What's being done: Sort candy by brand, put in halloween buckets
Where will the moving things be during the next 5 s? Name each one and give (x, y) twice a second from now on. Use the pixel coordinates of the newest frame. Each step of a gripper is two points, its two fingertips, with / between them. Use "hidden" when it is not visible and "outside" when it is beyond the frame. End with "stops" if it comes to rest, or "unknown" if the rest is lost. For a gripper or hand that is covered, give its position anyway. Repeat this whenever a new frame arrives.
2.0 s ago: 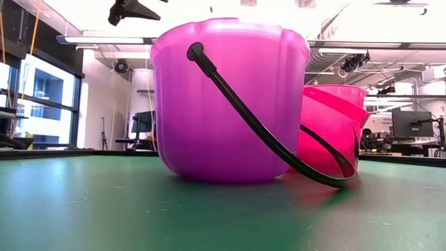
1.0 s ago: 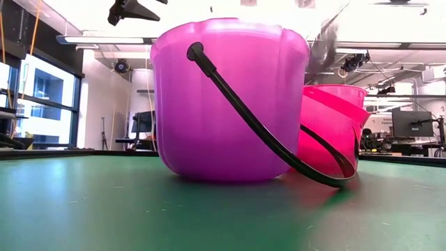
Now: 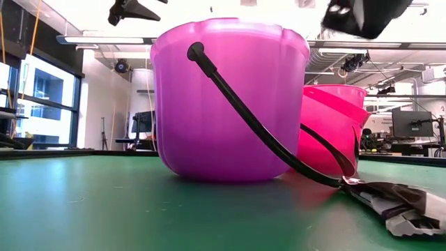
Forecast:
brown and silver candy packet: (399, 206) (399, 206) (399, 206) (405, 206) (414, 204) hidden (248, 3) hidden hidden hidden hidden
robot's left gripper: (161, 20)/(168, 4) (161, 19)/(168, 3) (164, 23)/(171, 8) (168, 31)/(176, 16) stops
robot's right gripper: outside/(385, 23) outside/(373, 129) outside/(351, 148) outside/(331, 181) outside/(445, 193) outside outside outside/(273, 4) outside outside outside

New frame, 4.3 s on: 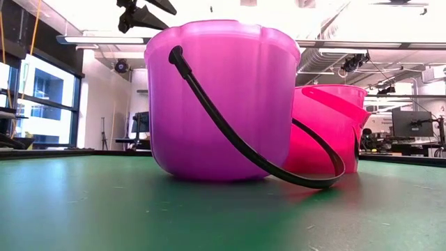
robot's right gripper: outside outside outside outside outside outside outside outside/(411, 10) outside outside outside

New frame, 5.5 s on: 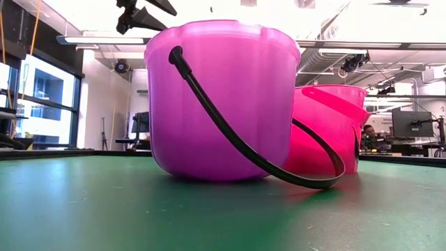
robot's left gripper: (169, 31)/(176, 16) (170, 29)/(177, 13) (171, 27)/(179, 10) (173, 25)/(180, 8) (173, 25)/(180, 9) (172, 25)/(180, 9) (172, 26)/(179, 10) (167, 8)/outside outside outside (127, 12)/(127, 11)
robot's right gripper: outside outside/(240, 4) outside outside outside outside outside outside (249, 18)/(250, 22) outside/(247, 18) (295, 6)/(295, 13)

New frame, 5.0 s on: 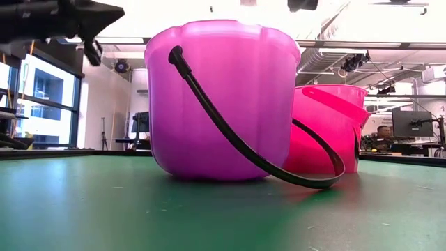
robot's left gripper: (127, 12)/(127, 11) (117, 24)/(117, 24) (120, 47)/(119, 46) (120, 47)/(119, 47) (120, 47)/(119, 47) (119, 47)/(119, 47) (115, 43)/(115, 43) (115, 48)/(115, 48) stops
robot's right gripper: (295, 6)/(295, 13) (350, 31)/(350, 31) (348, 43)/(348, 43) (358, 14)/(358, 14) (358, 76)/(358, 76) (363, 58)/(363, 58) (367, 45)/(367, 45) (367, 51)/(367, 51) stops

